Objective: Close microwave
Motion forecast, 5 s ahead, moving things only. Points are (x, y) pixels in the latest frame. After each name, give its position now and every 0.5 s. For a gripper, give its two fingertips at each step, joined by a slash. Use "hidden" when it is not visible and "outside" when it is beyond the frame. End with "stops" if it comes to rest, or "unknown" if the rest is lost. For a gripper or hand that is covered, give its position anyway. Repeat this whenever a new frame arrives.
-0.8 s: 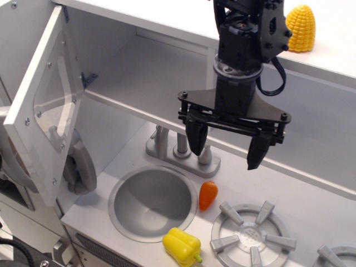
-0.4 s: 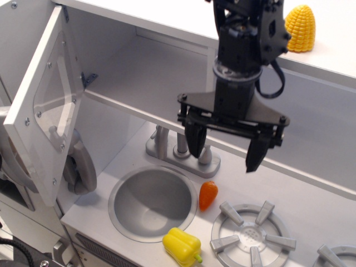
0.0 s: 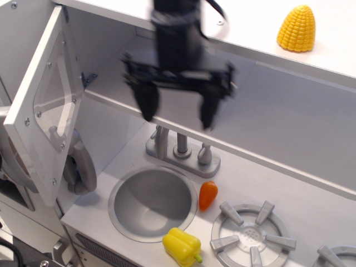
white microwave door: (49, 107) (49, 107) (49, 107) (49, 107) (49, 107) (89, 99) (108, 92) (113, 91) (113, 91) (115, 90) (117, 88)
black robot gripper: (149, 121)/(206, 129) (88, 96)/(142, 104) (28, 72)/(78, 79) (8, 78)/(58, 84) (16, 103)/(68, 109) (73, 103)/(130, 106) (131, 75)/(192, 69) (119, 71)/(182, 65) (56, 86)/(113, 84) (39, 86)/(92, 84) (57, 84)/(109, 82)

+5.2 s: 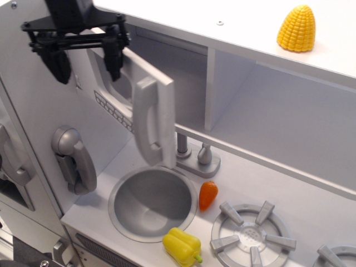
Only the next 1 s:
white microwave door: (118, 87) (130, 79) (137, 72)
black robot gripper: (65, 84)/(116, 81) (89, 75)/(140, 71) (110, 67)/(160, 63)

